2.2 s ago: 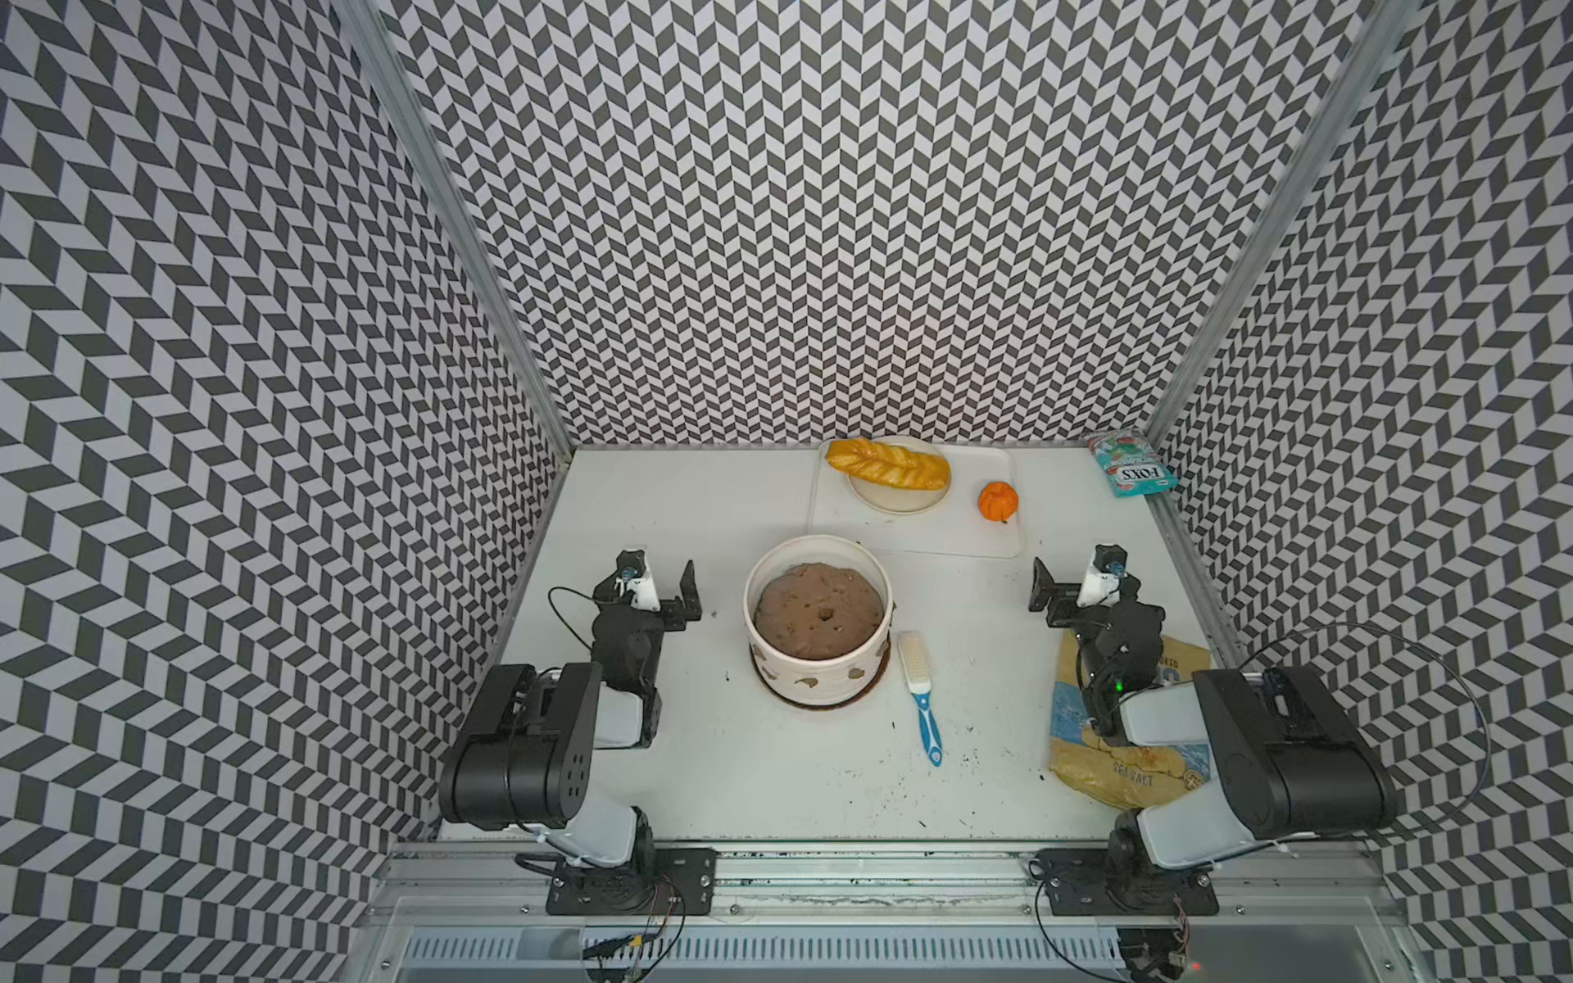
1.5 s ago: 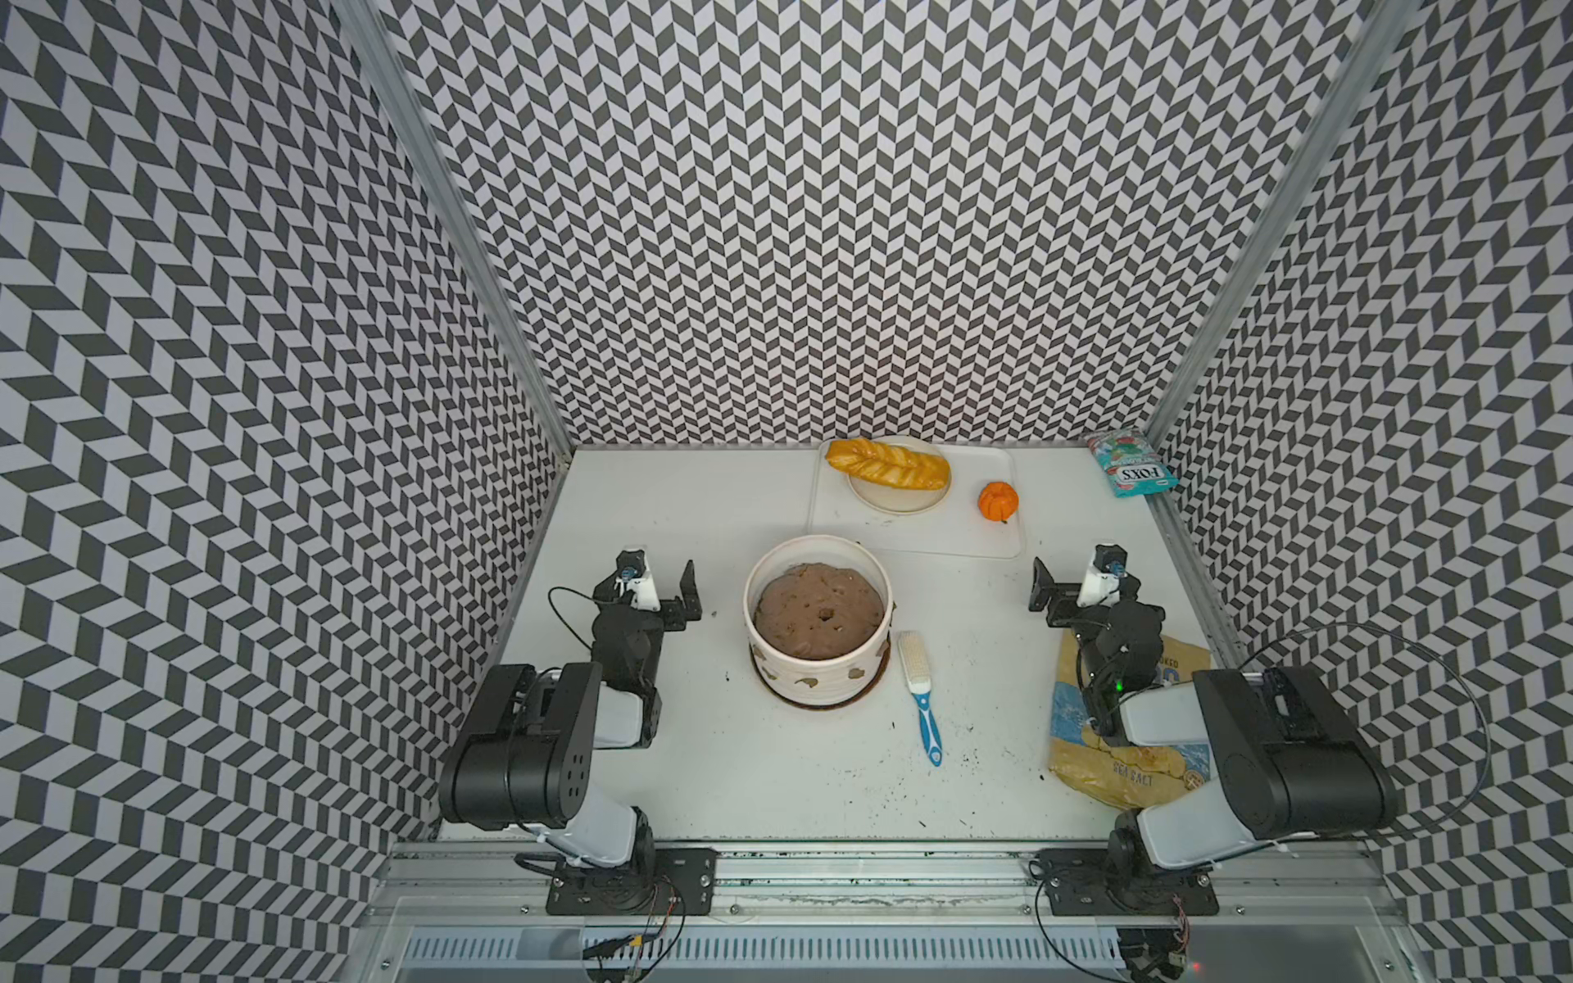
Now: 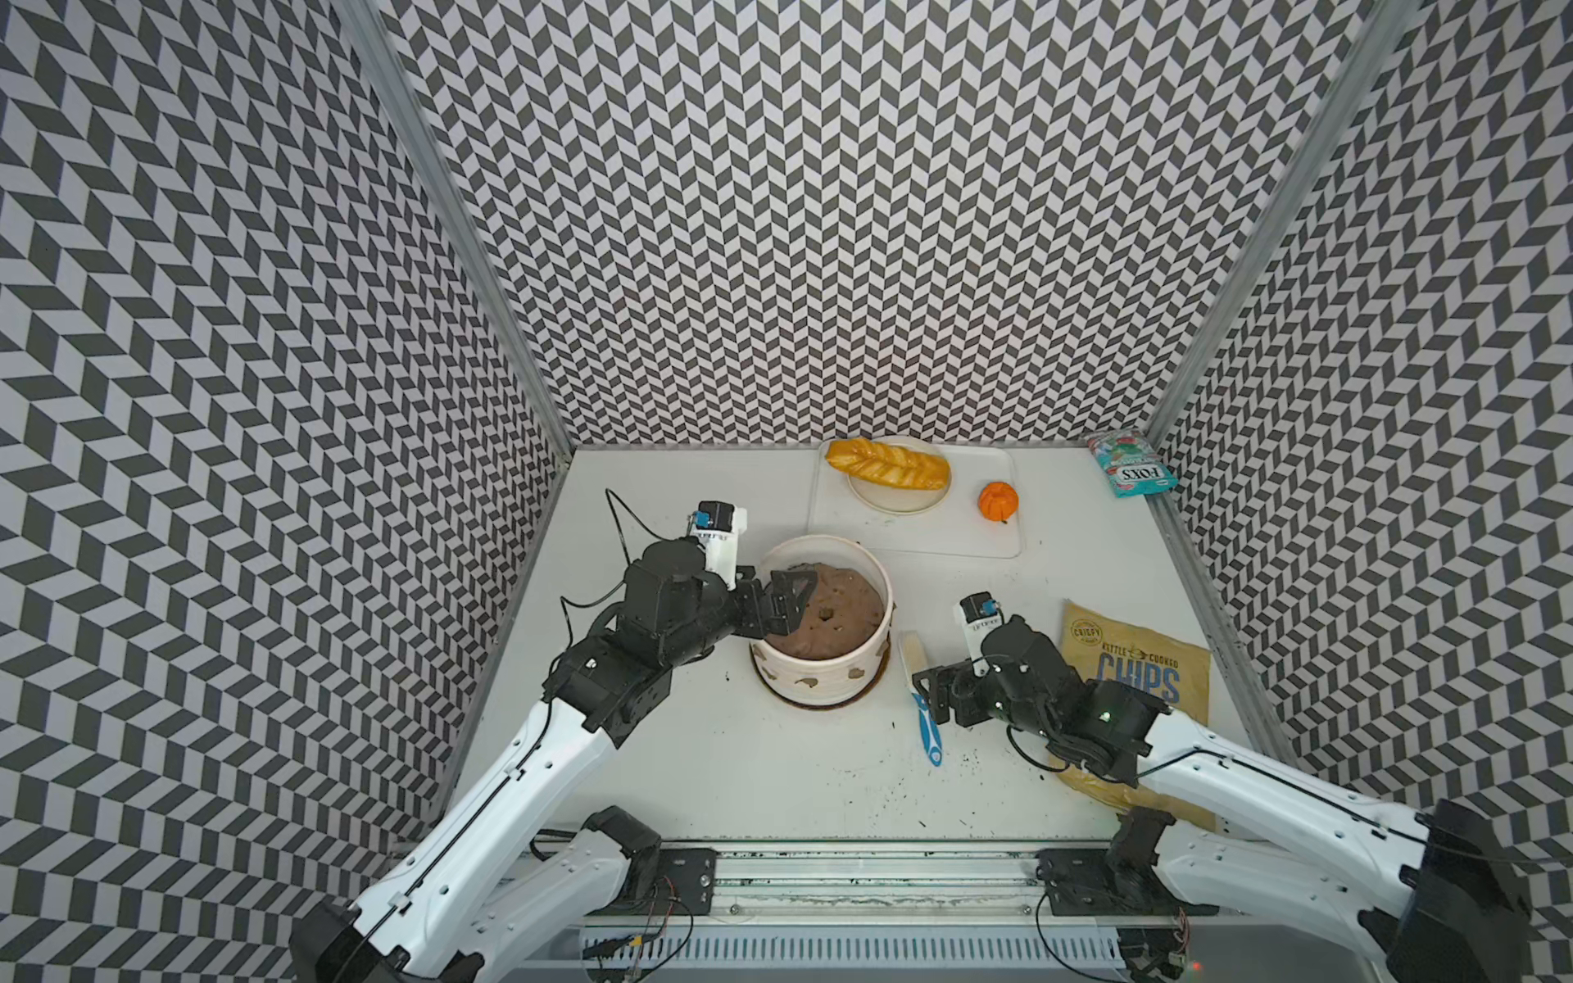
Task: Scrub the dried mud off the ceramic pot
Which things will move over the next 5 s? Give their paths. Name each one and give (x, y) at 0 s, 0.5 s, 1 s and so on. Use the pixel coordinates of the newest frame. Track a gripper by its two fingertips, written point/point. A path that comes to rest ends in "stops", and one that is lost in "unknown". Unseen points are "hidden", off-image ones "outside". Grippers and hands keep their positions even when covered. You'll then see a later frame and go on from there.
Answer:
white scrub brush with blue handle: (919, 691) (919, 691) (919, 691) (919, 691) (932, 685) (944, 637) (917, 573) (890, 569) (882, 569) (873, 563) (861, 551)
left gripper: (796, 622)/(816, 575) (799, 681)/(828, 636) (799, 700)/(828, 661) (799, 700)/(828, 659) (804, 694)/(833, 652) (820, 655)/(849, 613) (857, 589)/(882, 546) (871, 566)/(894, 530) (878, 552)/(895, 527) (878, 536)/(888, 520) (862, 511)/(869, 497)
right gripper: (912, 681)/(944, 668) (914, 723)/(949, 710) (914, 725)/(946, 718) (919, 723)/(936, 718) (934, 715)/(949, 710) (943, 669)/(959, 664) (916, 603)/(933, 598) (892, 599)/(909, 592) (885, 600)/(902, 592) (879, 603)/(904, 589) (892, 597)/(926, 573)

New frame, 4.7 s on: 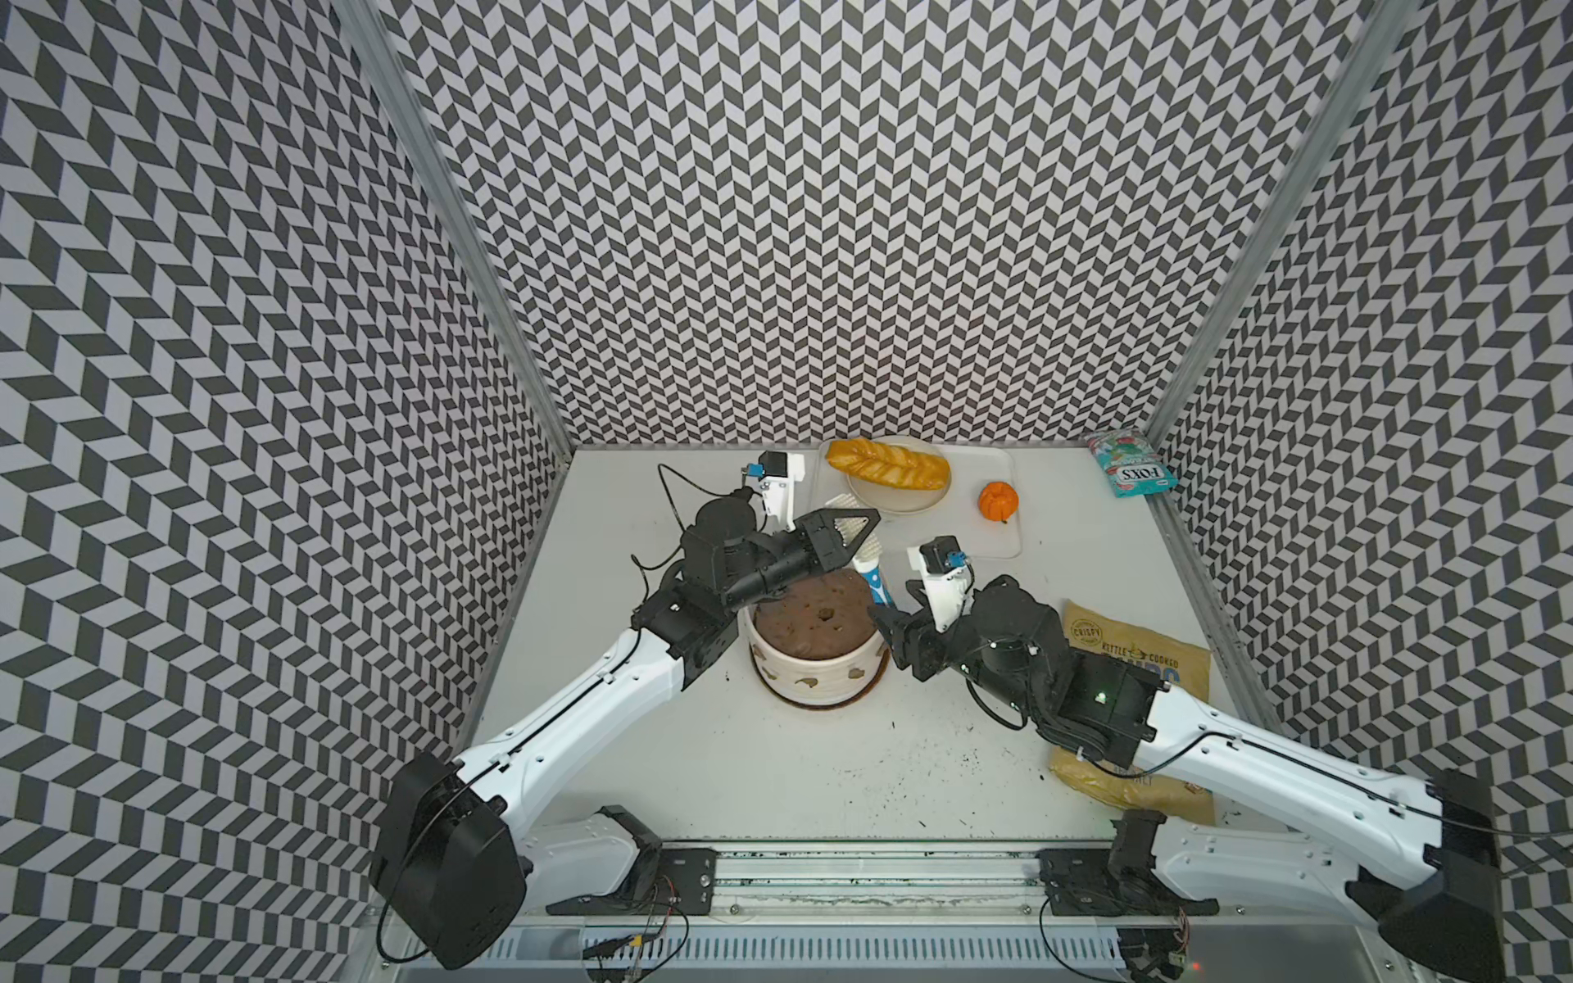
white scrub brush with blue handle: (863, 555) (860, 548) (857, 527) (855, 519) (858, 518) (862, 516) (868, 518) (875, 521) stops
left gripper: (873, 526)/(880, 511) (853, 499)/(860, 484) (851, 490)/(858, 474) (850, 487)/(859, 469) (855, 491)/(866, 473) (864, 498)/(876, 478) (864, 496)/(875, 477) (863, 491)/(873, 474) (863, 493)/(872, 479) stops
right gripper: (875, 607)/(909, 585) (907, 587)/(941, 563) (893, 586)/(917, 563) (881, 589)/(903, 572) (879, 587)/(900, 573) (882, 577)/(902, 567) (892, 565)/(909, 555) (904, 553)/(917, 543) (911, 549)/(924, 538) (917, 562)/(933, 546) (919, 569)/(936, 548)

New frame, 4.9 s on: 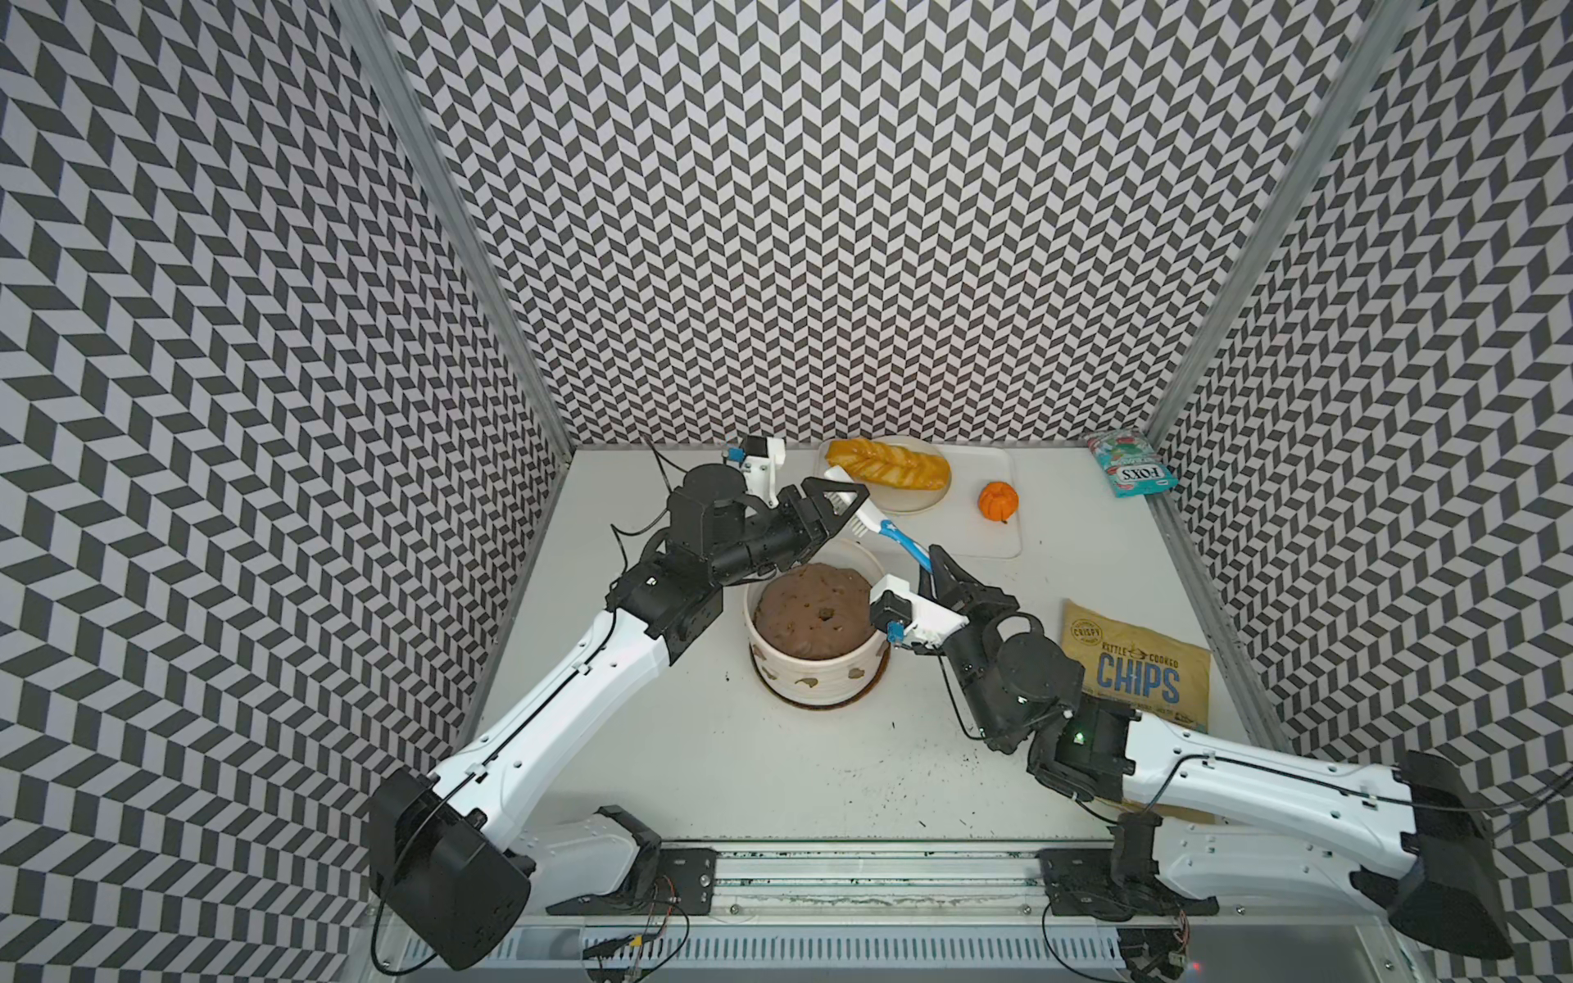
right gripper: (919, 568)/(936, 548) (919, 574)/(936, 547) (919, 581)/(936, 546) (925, 574)/(944, 541) (941, 546)/(962, 528) (922, 555)/(945, 542) (900, 568)/(923, 555) (903, 558)/(918, 547) stops

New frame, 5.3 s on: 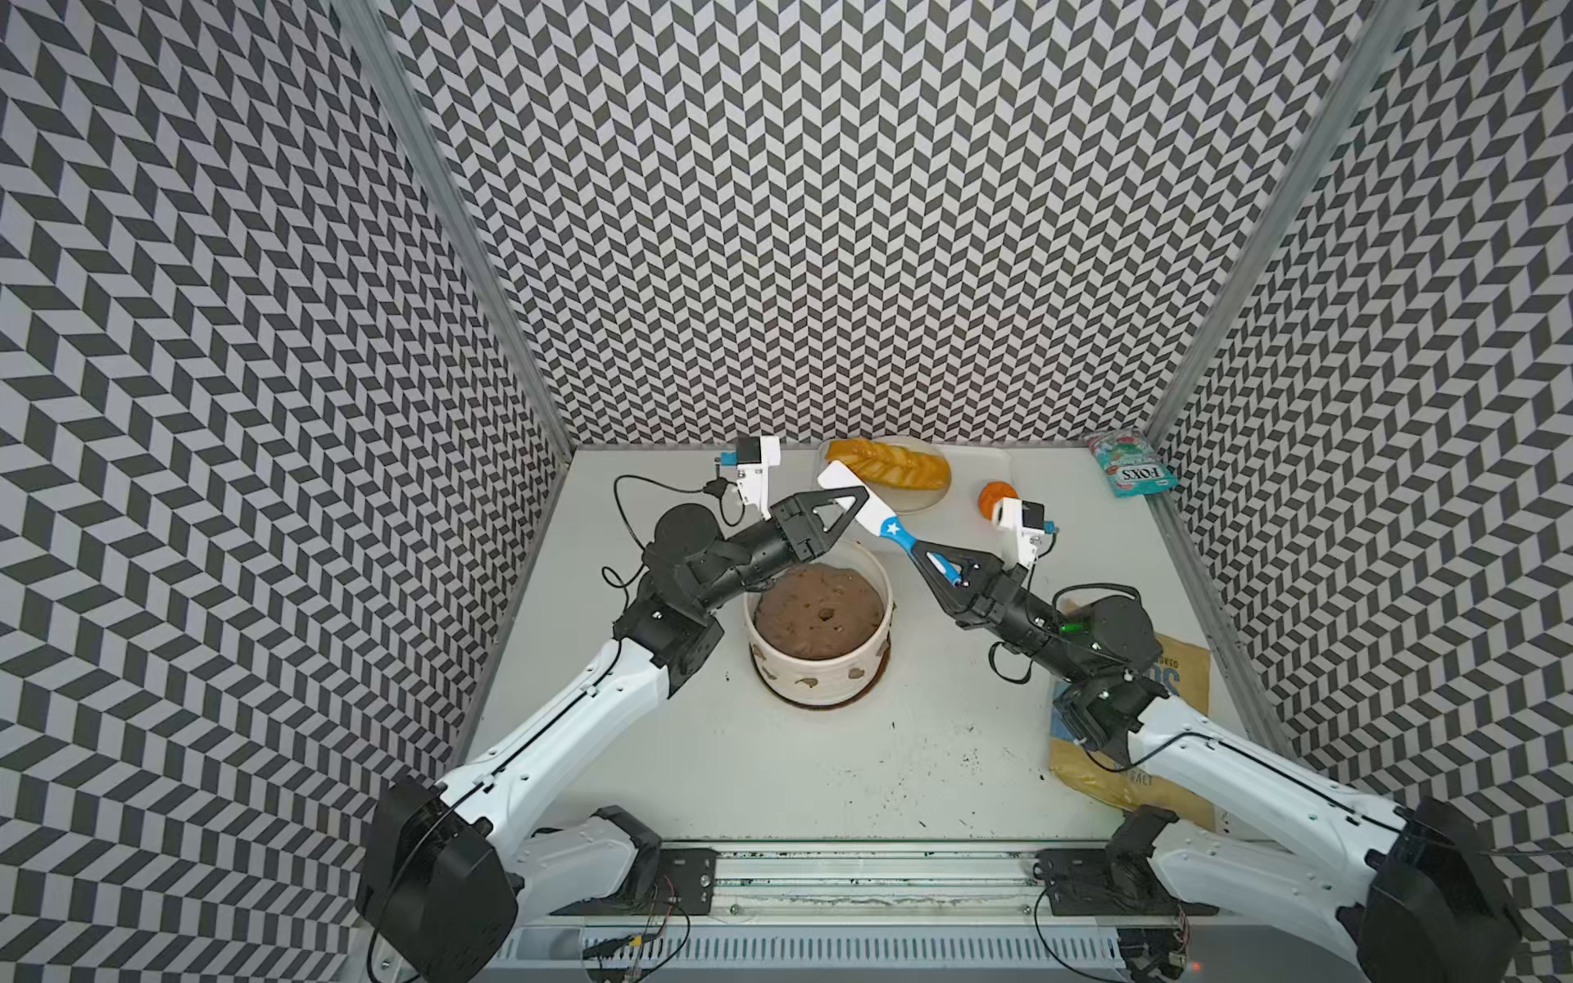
white scrub brush with blue handle: (882, 521) (909, 487) (892, 555) (850, 649) (846, 663) (841, 678) (839, 687) (841, 692) (844, 696) (848, 698) (858, 688)
left gripper: (860, 504)/(868, 489) (814, 521)/(833, 482) (752, 560)/(764, 526) (755, 607)/(772, 590) (754, 619)/(773, 602) (753, 630)/(774, 615) (752, 636)/(775, 621) (753, 632)/(776, 618) (754, 627)/(778, 615) (755, 621)/(780, 610) (757, 605)/(783, 599)
right gripper: (909, 550)/(919, 541) (934, 514)/(944, 504) (924, 573)/(929, 558) (882, 659)/(890, 646) (875, 674)/(882, 662) (867, 690)/(874, 677) (858, 699)/(866, 686) (862, 703)/(869, 691) (865, 707)/(872, 695) (869, 708)/(876, 695) (876, 695)/(883, 683)

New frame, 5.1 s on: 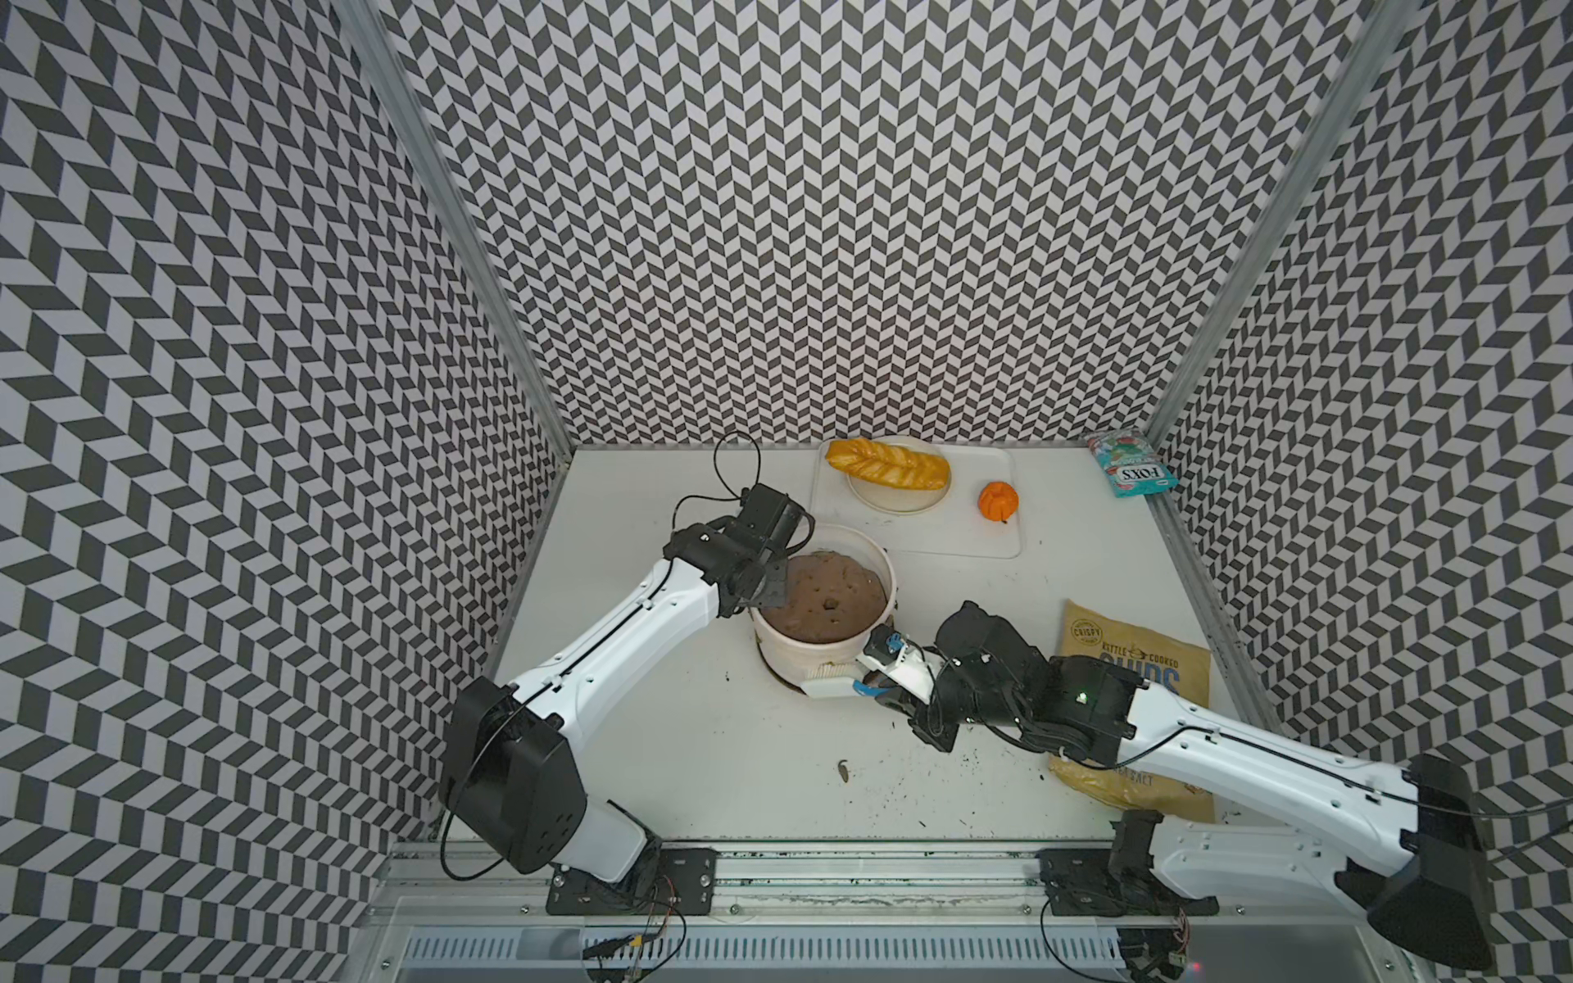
white scrub brush with blue handle: (860, 686) (848, 725) (851, 682) (857, 694) (855, 716) (858, 695) stops
left gripper: (757, 602)/(784, 597) (759, 597)/(786, 592) (759, 594)/(786, 589) (759, 592)/(786, 587) (761, 591)/(788, 587) (761, 587)/(785, 587) (759, 585)/(782, 587) (759, 585)/(782, 587) (761, 578)/(782, 583) stops
right gripper: (877, 693)/(885, 681) (870, 735)/(877, 723) (871, 691)/(878, 679) (874, 702)/(881, 690) (876, 731)/(884, 719) (877, 705)/(885, 693) stops

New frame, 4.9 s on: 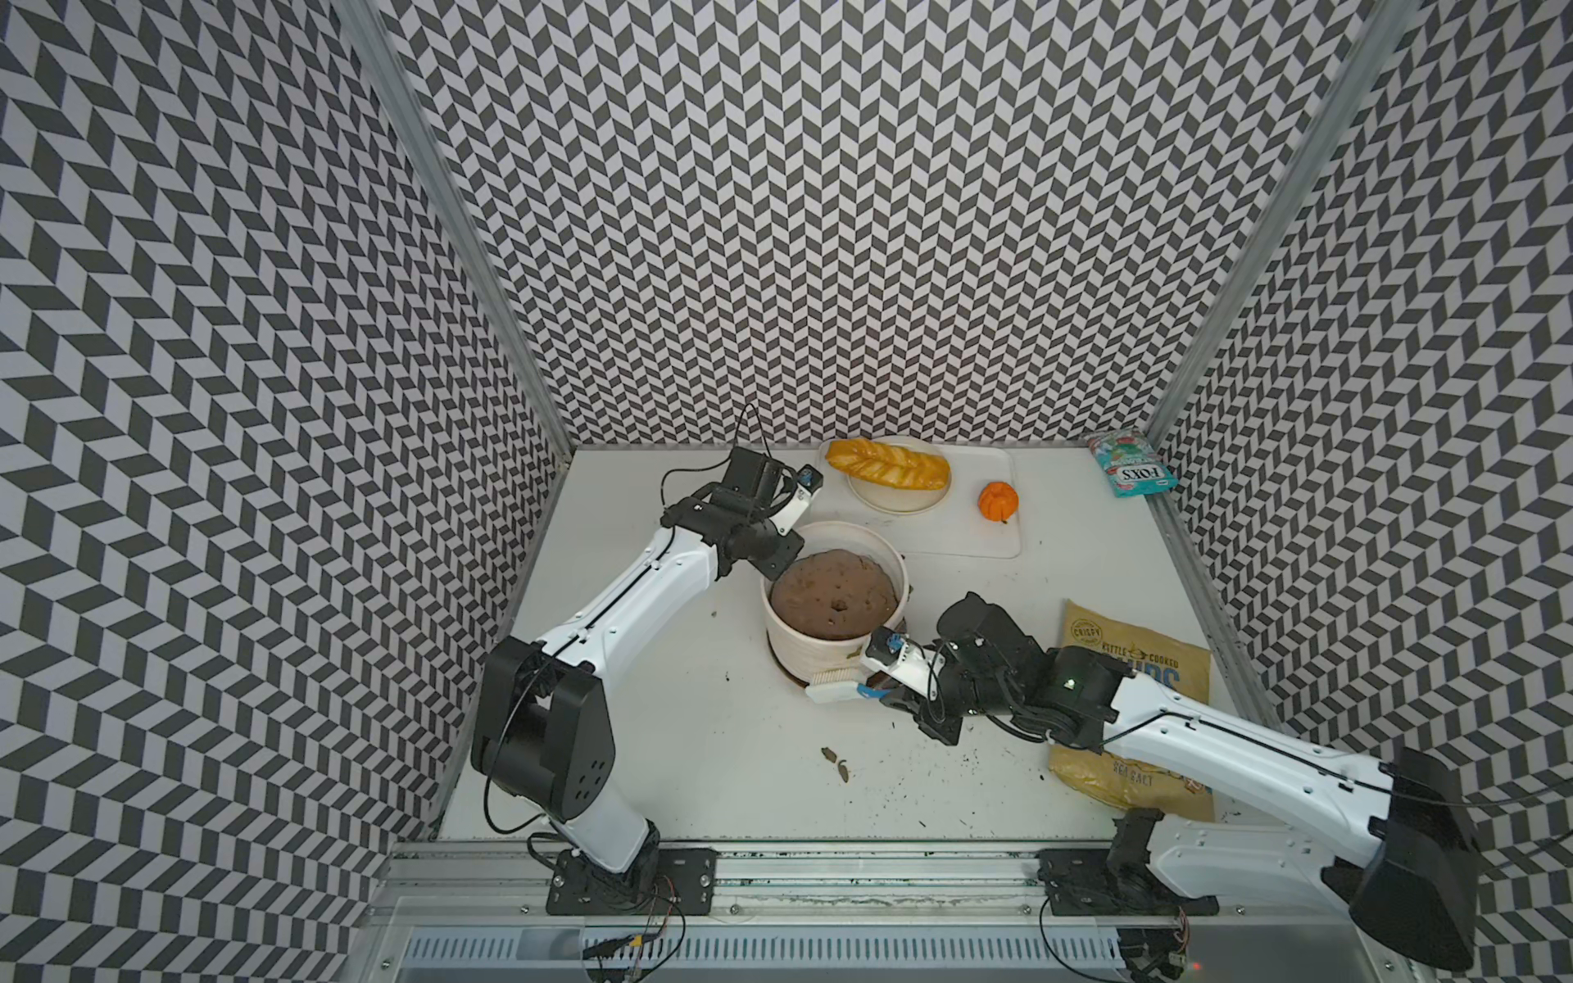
left gripper: (764, 568)/(784, 575) (764, 568)/(784, 575) (767, 563)/(784, 570) (755, 548)/(774, 555) (759, 600)/(784, 587) (767, 639)/(794, 619) (770, 629)/(797, 613) (773, 620)/(800, 606) (774, 609)/(801, 598) stops

